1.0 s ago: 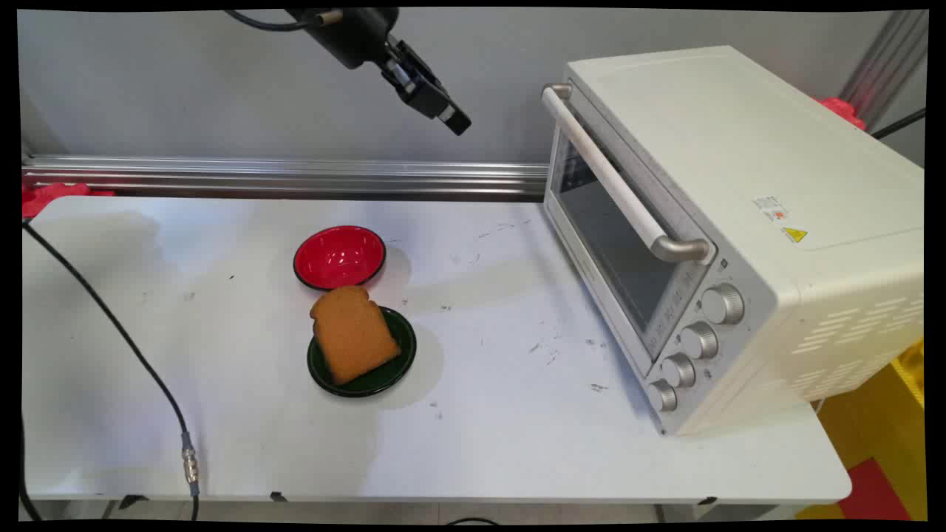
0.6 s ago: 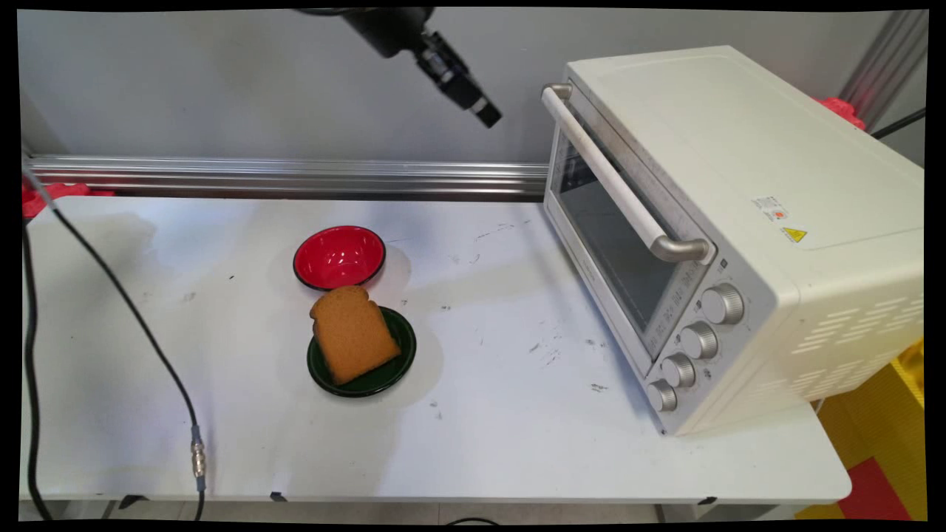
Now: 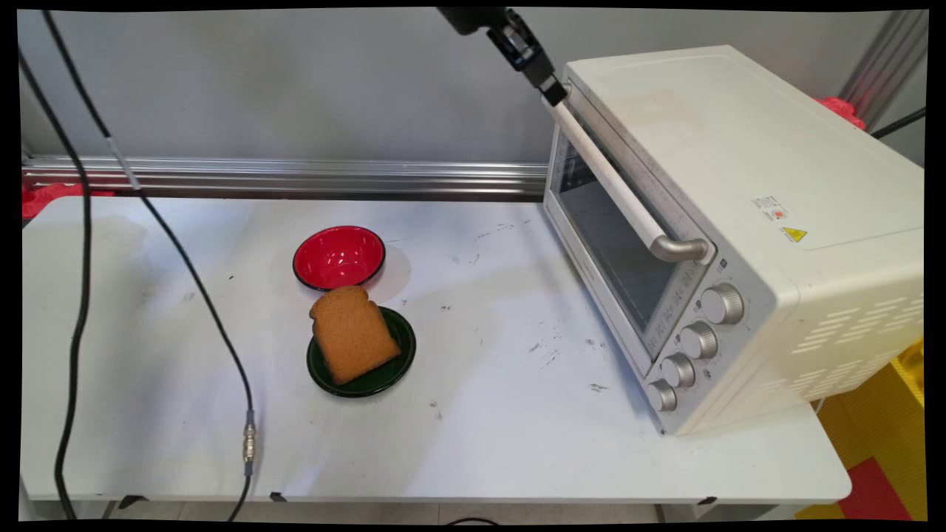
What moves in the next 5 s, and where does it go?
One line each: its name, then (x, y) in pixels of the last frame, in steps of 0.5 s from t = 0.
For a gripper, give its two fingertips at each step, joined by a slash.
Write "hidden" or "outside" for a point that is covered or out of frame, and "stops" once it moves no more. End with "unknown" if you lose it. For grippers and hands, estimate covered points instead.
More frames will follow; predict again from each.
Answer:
toaster oven glass door with handle: (613, 219) (613, 219) (613, 219) (613, 219) (612, 220) (601, 225) (580, 234) (559, 243) (545, 251) (533, 261) (525, 270)
black robot gripper: (559, 100)/(556, 95) (589, 116)/(586, 109) (606, 134)/(602, 127) (617, 147)/(613, 139) (617, 159)/(612, 152) (597, 176)/(593, 168) (560, 197)/(555, 190) (524, 218)/(519, 211) (507, 238)/(503, 230) (485, 260)/(482, 251) (469, 278)/(466, 269)

